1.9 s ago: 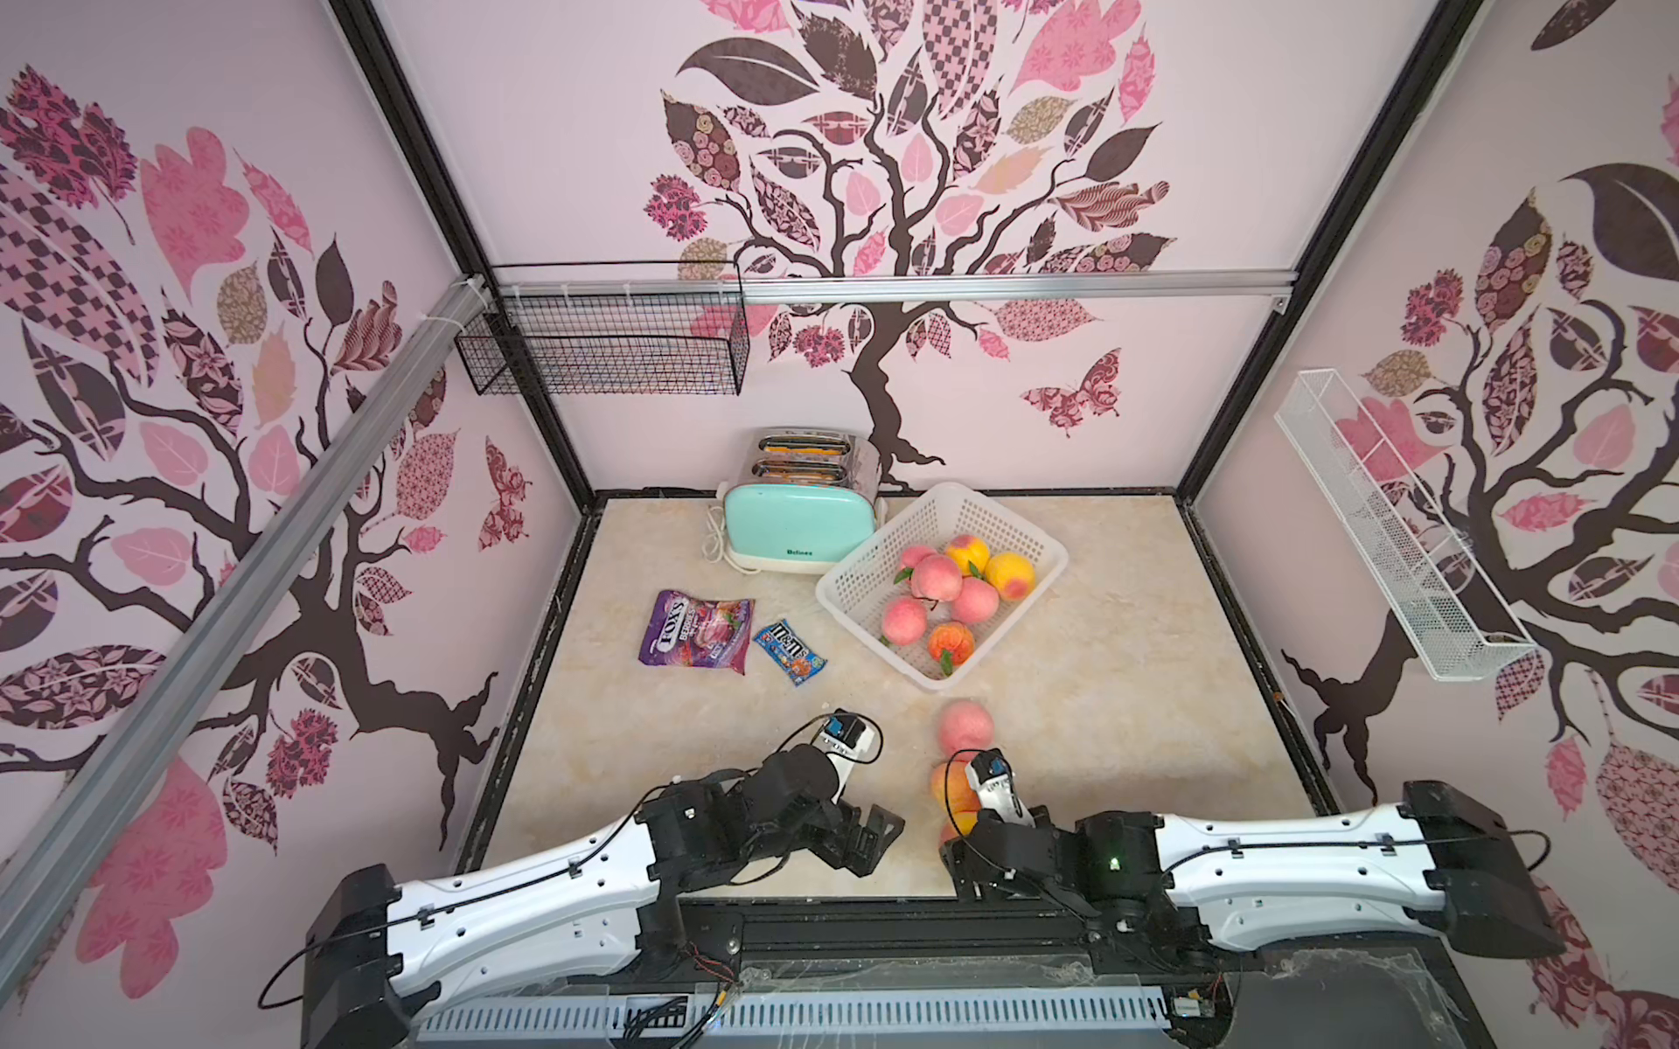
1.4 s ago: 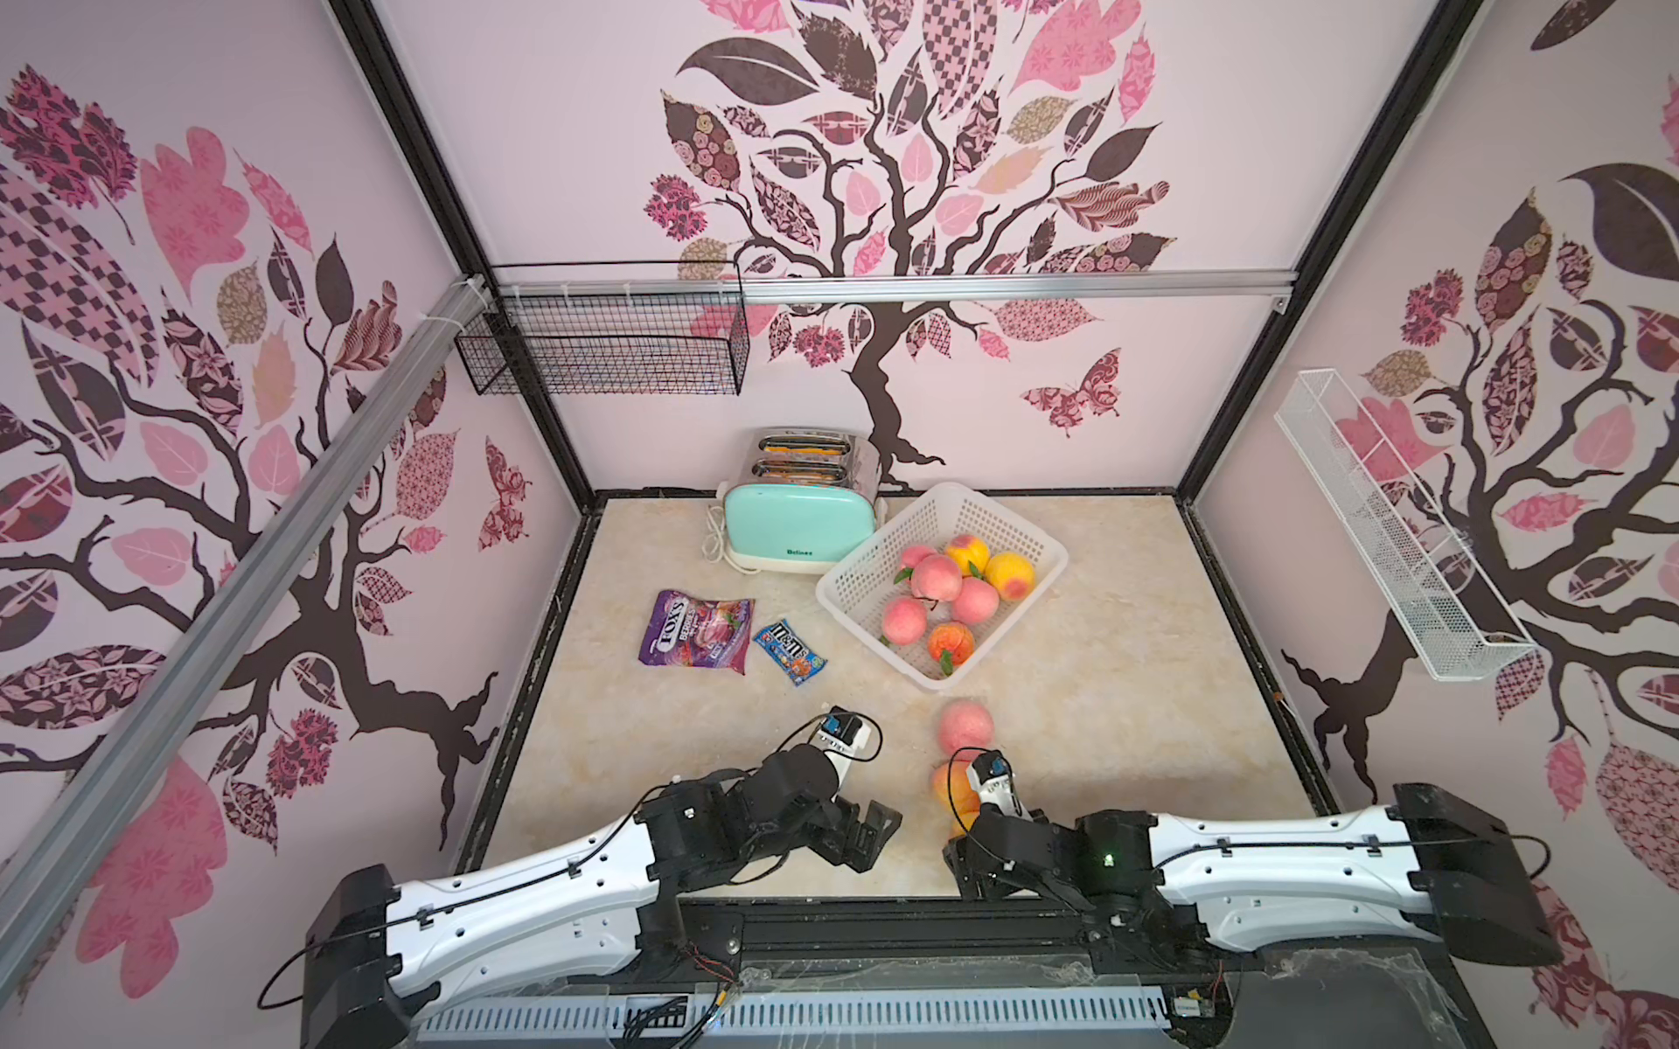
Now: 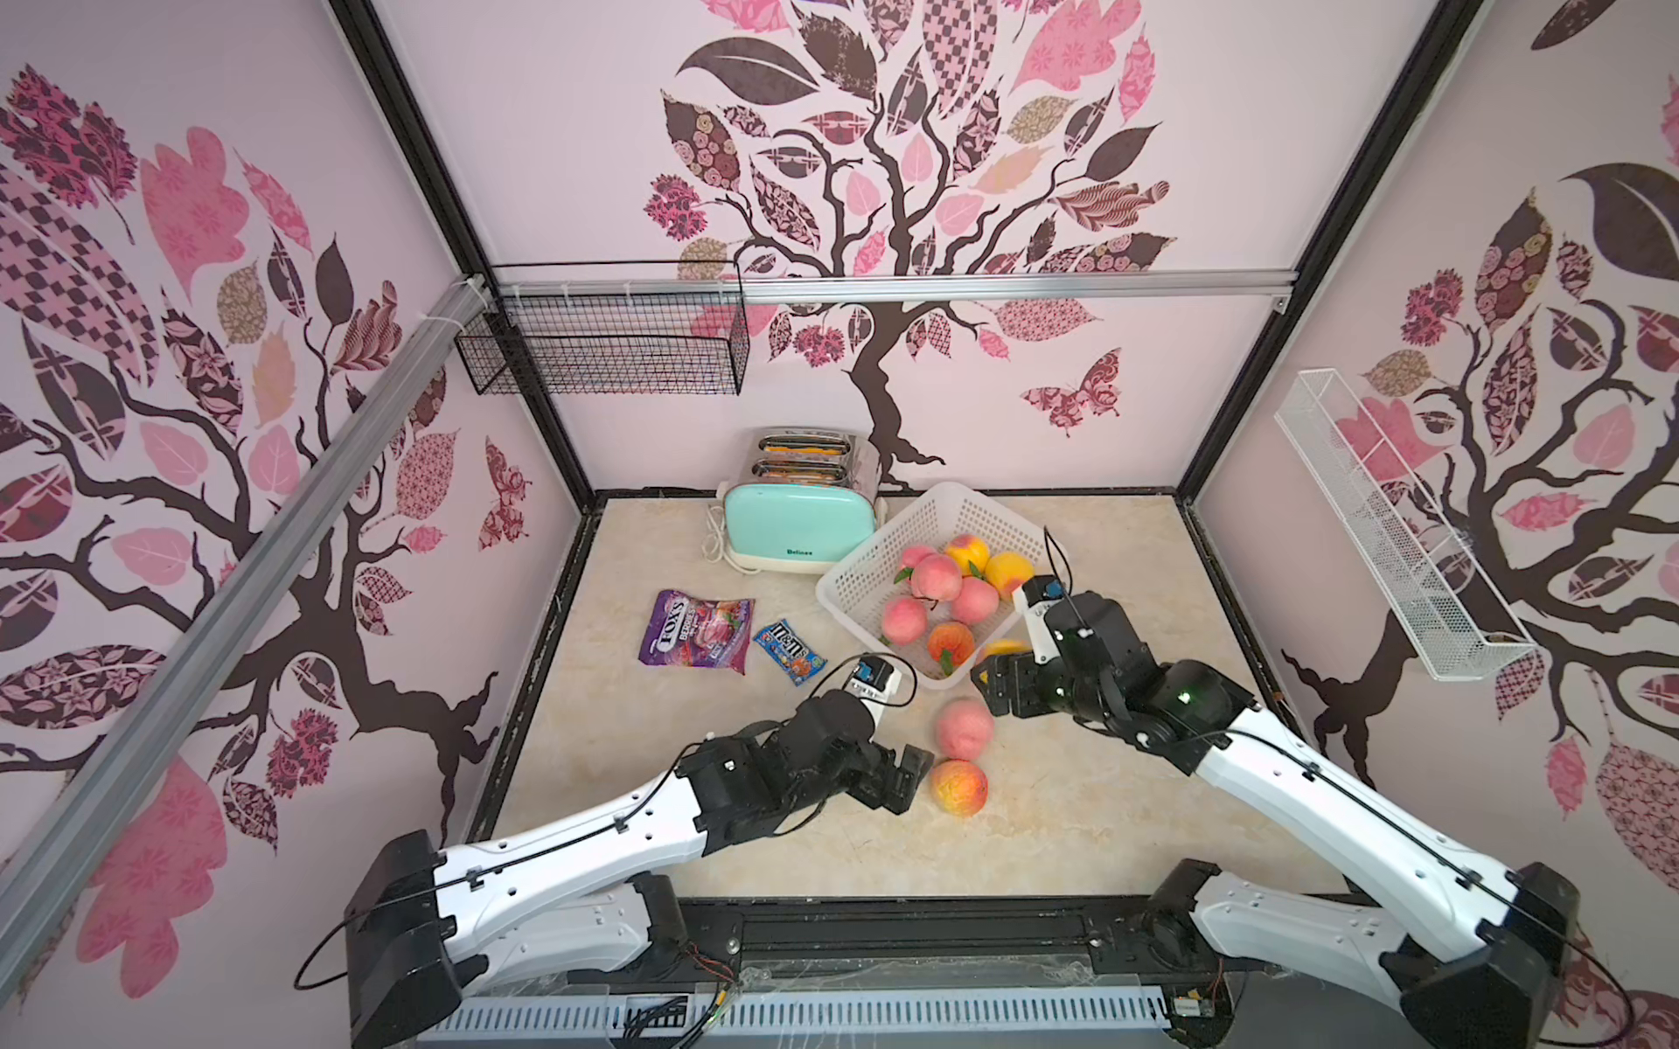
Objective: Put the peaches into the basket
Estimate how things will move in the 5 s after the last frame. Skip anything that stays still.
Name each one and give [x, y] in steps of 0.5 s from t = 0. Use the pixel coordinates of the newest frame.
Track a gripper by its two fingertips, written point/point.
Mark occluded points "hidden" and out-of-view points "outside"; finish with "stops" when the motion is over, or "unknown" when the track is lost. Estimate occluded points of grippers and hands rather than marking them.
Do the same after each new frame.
yellow peach: [1007, 666] [1007, 587] hidden hidden [981, 545] stops
robot's left gripper: [870, 727]/[931, 761] [876, 649]/[936, 675] [892, 604]/[951, 628] [899, 592]/[958, 613] [898, 585]/[956, 605] [900, 585]/[957, 605] [899, 592]/[956, 612] [899, 592]/[956, 612] [884, 610]/[944, 633] [910, 692]/[970, 729] [909, 740]/[969, 778]
robot's right gripper: [973, 673]/[1028, 665] [973, 606]/[1024, 603] [967, 561]/[1016, 561] [972, 534]/[1021, 534] [962, 530]/[1010, 530] [957, 529]/[1004, 529] [958, 536]/[1005, 536] [957, 539]/[1008, 539] [971, 535]/[1025, 534] [1000, 606]/[1060, 609] [1003, 692]/[1061, 693]

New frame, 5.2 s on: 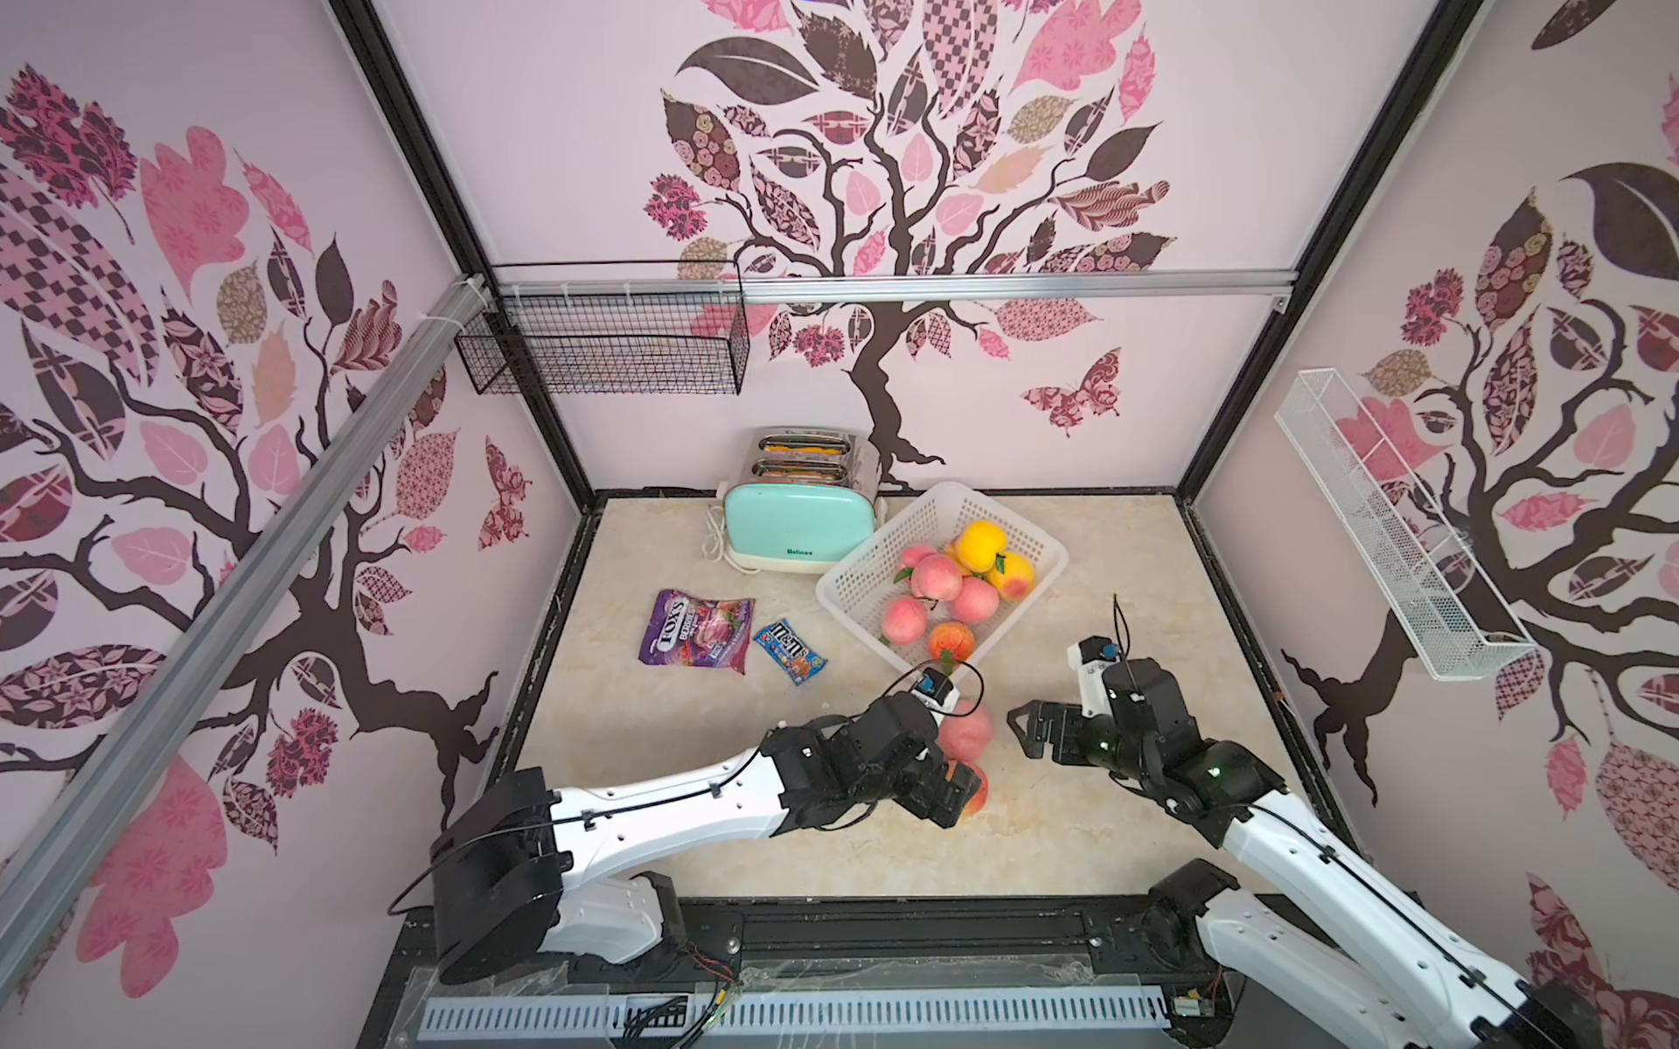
orange-red peach: [958, 787] [958, 787] [958, 787] hidden hidden hidden [939, 703] hidden hidden hidden hidden
robot's left gripper: [918, 748]/[977, 785] [921, 761]/[980, 795] [925, 774]/[983, 807] [938, 772]/[993, 801] [943, 773]/[988, 797] [929, 756]/[976, 783] [904, 666]/[954, 688] [878, 599]/[927, 614] [860, 569]/[906, 578] stops
robot's right gripper: [1008, 718]/[1065, 721] [1017, 738]/[1070, 745] [1017, 738]/[1071, 745] [1017, 750]/[1070, 758] [1016, 750]/[1069, 758] [1018, 732]/[1072, 738] [1013, 712]/[1068, 713] [993, 678]/[1048, 672] [977, 668]/[1032, 656] [963, 669]/[1014, 656] [961, 673]/[1012, 660]

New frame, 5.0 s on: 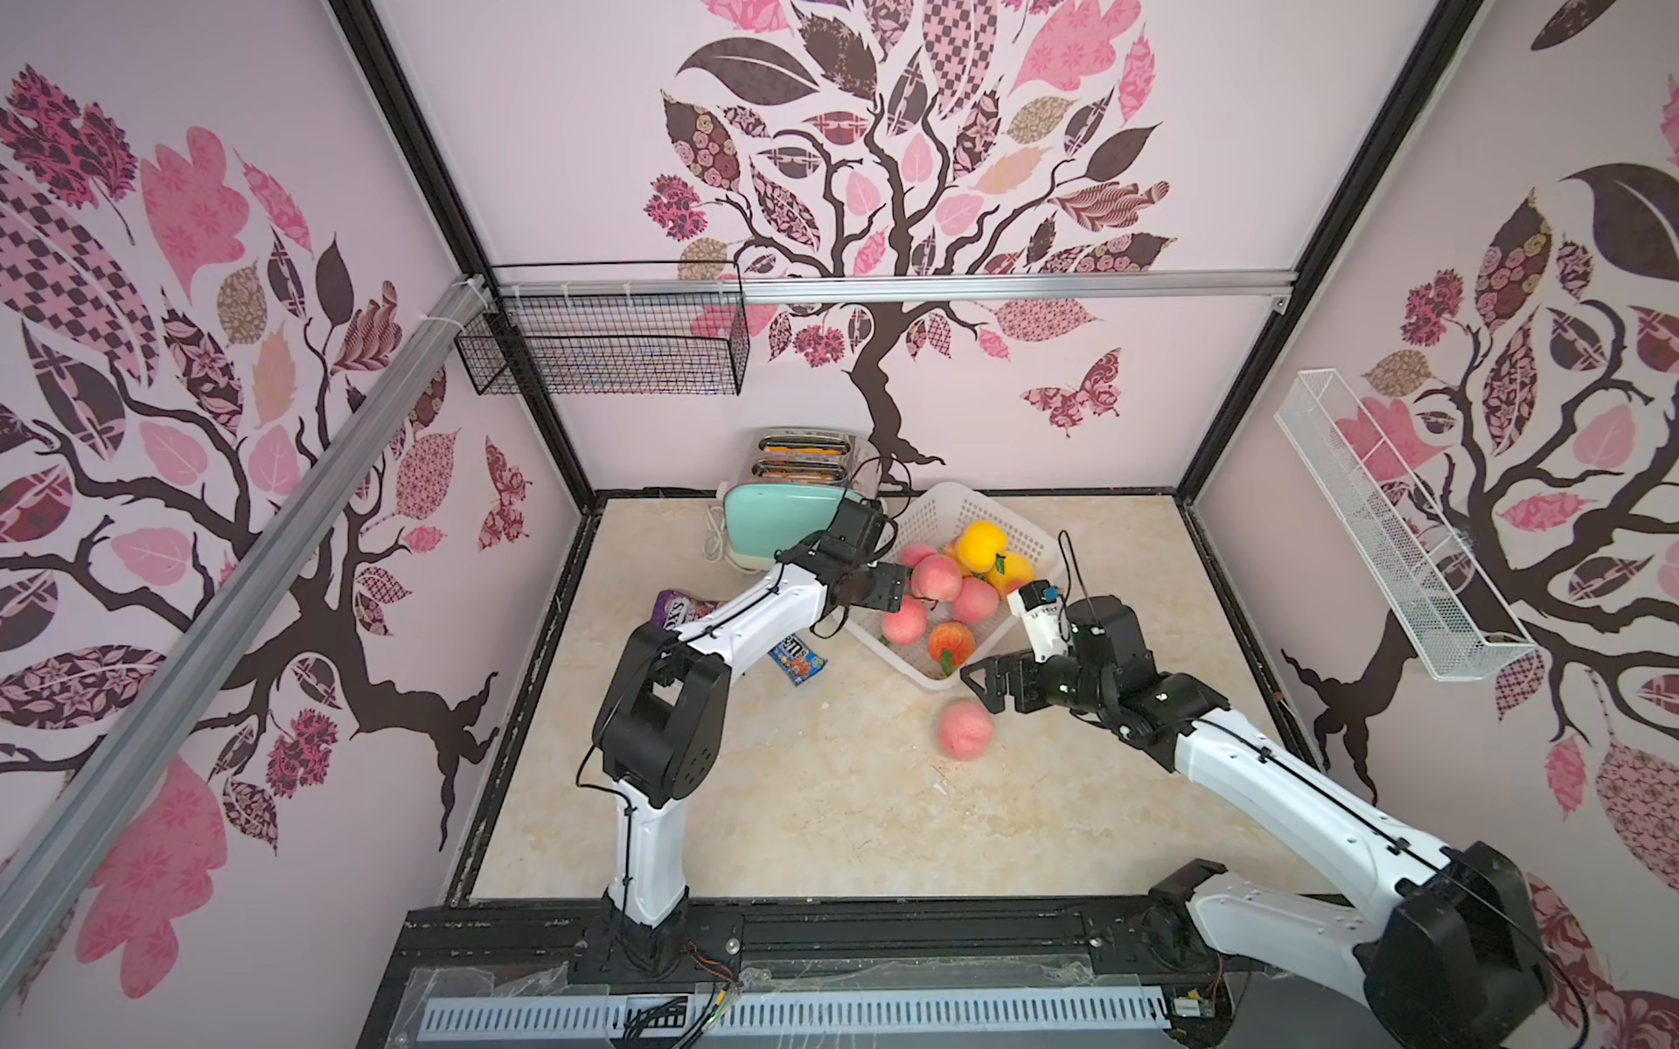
robot's left gripper: [849, 575]/[896, 584] [847, 576]/[896, 585] [844, 576]/[897, 585] [834, 567]/[890, 578] [826, 594]/[887, 611] [818, 657]/[884, 682] [816, 694]/[881, 718] stops
robot's right gripper: [961, 673]/[1012, 660] [962, 675]/[1012, 661] [963, 679]/[1013, 665] [969, 682]/[1020, 668] [968, 726]/[1019, 711] [961, 741]/[1016, 728] [949, 749]/[1005, 736] [941, 742]/[997, 729] [936, 738]/[993, 726] stops

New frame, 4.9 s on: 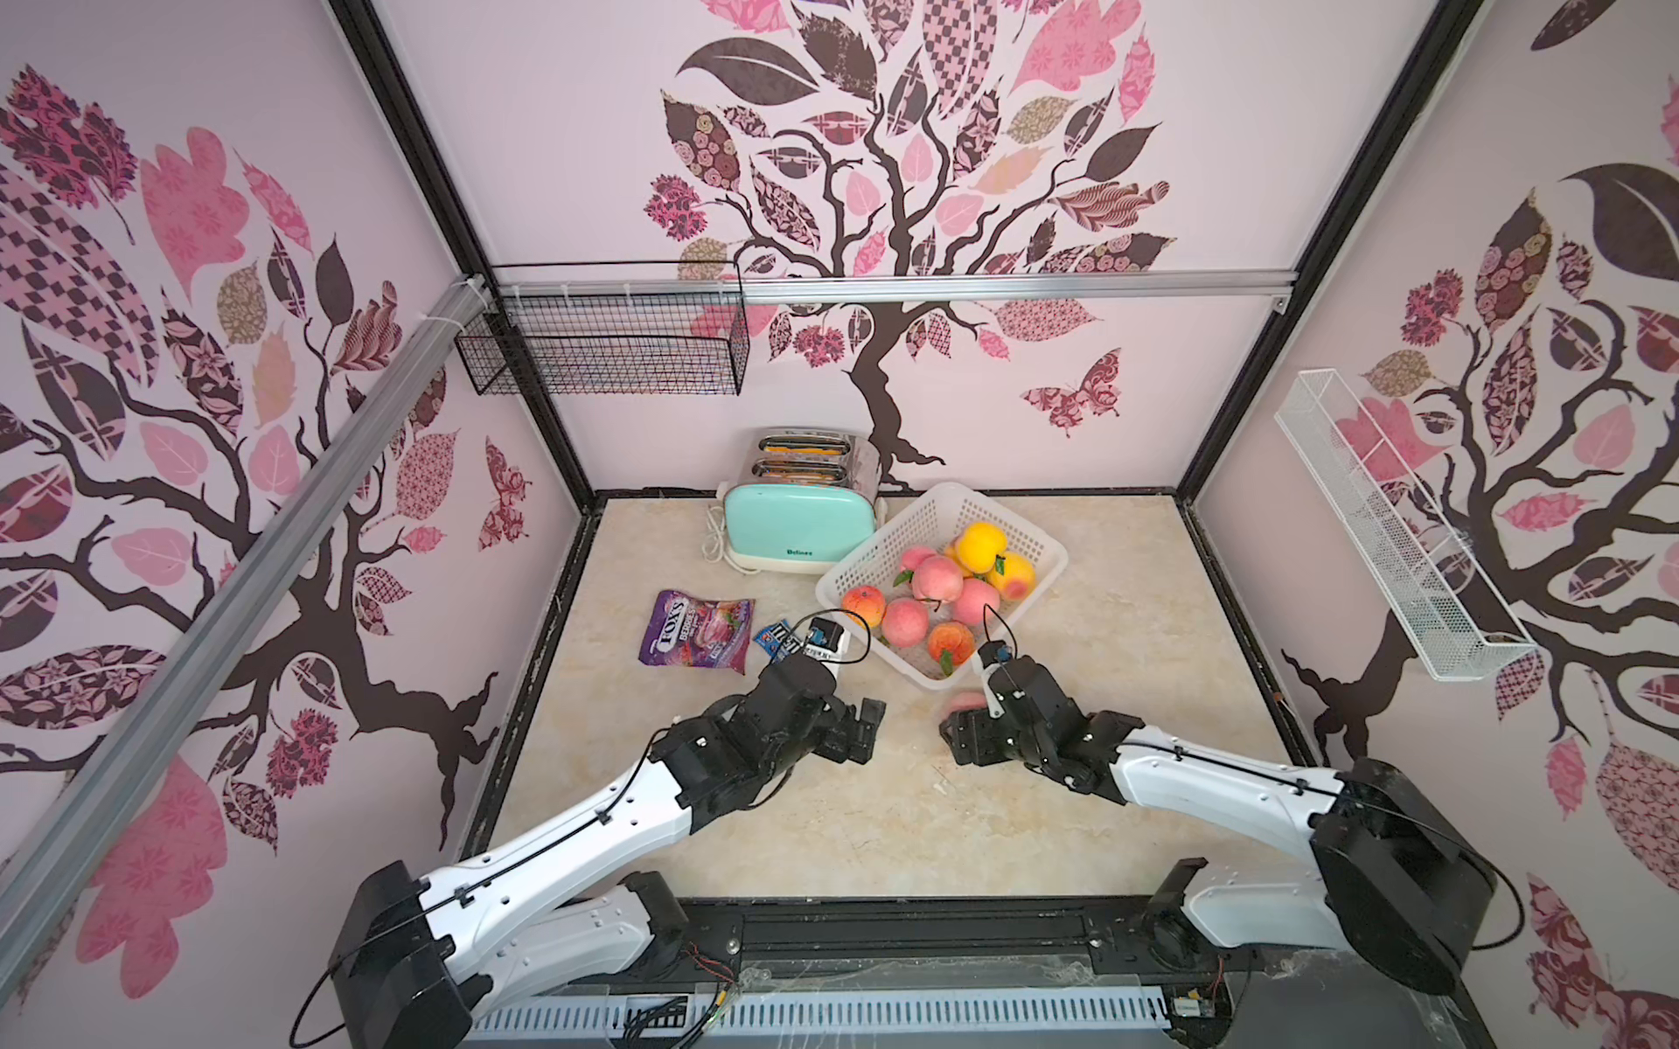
pink peach: [971, 721] [984, 719] [979, 691] [950, 656] [923, 635] [929, 629] [929, 629] [923, 635] stops
robot's left gripper: [819, 686]/[884, 709] [812, 691]/[877, 715] [815, 677]/[881, 701] [820, 661]/[887, 686] [813, 646]/[878, 666] [817, 644]/[881, 665] [818, 644]/[882, 666] [819, 644]/[883, 666] [817, 650]/[881, 670] [782, 663]/[850, 676] [687, 655]/[761, 643]
robot's right gripper: [942, 730]/[989, 720] [958, 730]/[1006, 720] [953, 699]/[1002, 686] [920, 667]/[969, 650] [900, 645]/[947, 628] [908, 640]/[955, 625] [908, 641]/[956, 625] [905, 645]/[957, 628] [909, 633]/[965, 615] [959, 651]/[1022, 636] [1070, 645]/[1138, 653]

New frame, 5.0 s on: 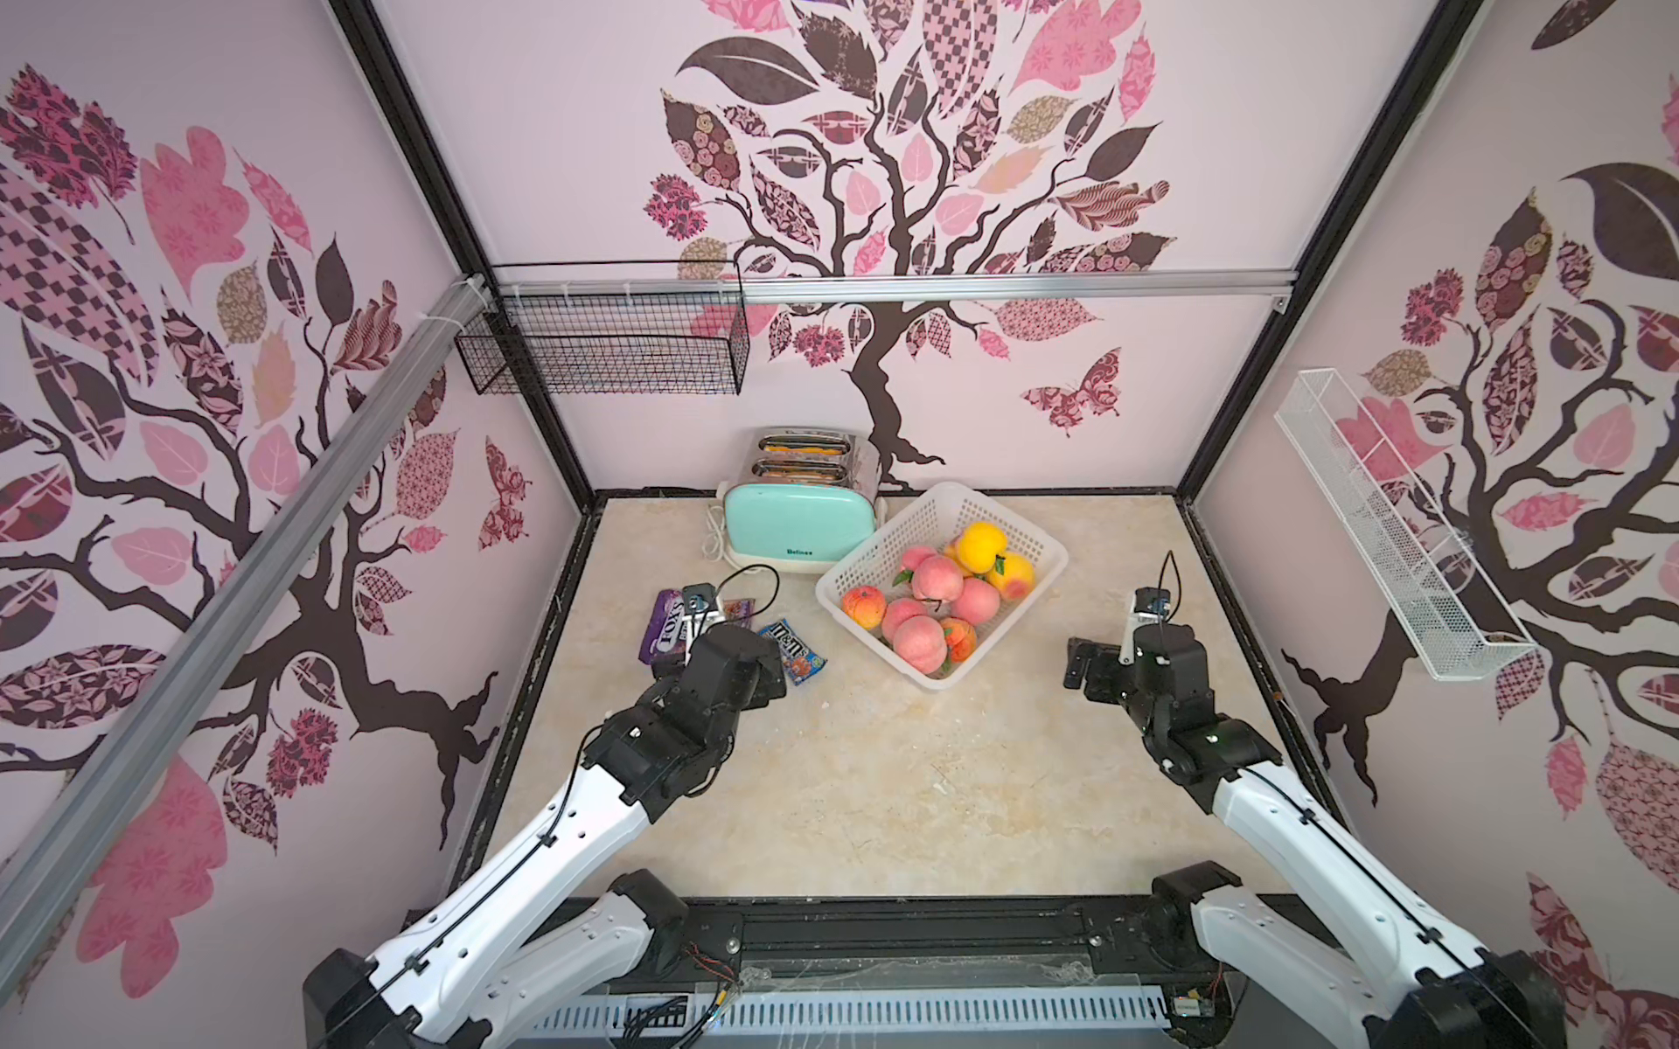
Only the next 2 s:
robot's left gripper: [693, 654]/[767, 644] [641, 665]/[711, 648] [640, 646]/[706, 634] stops

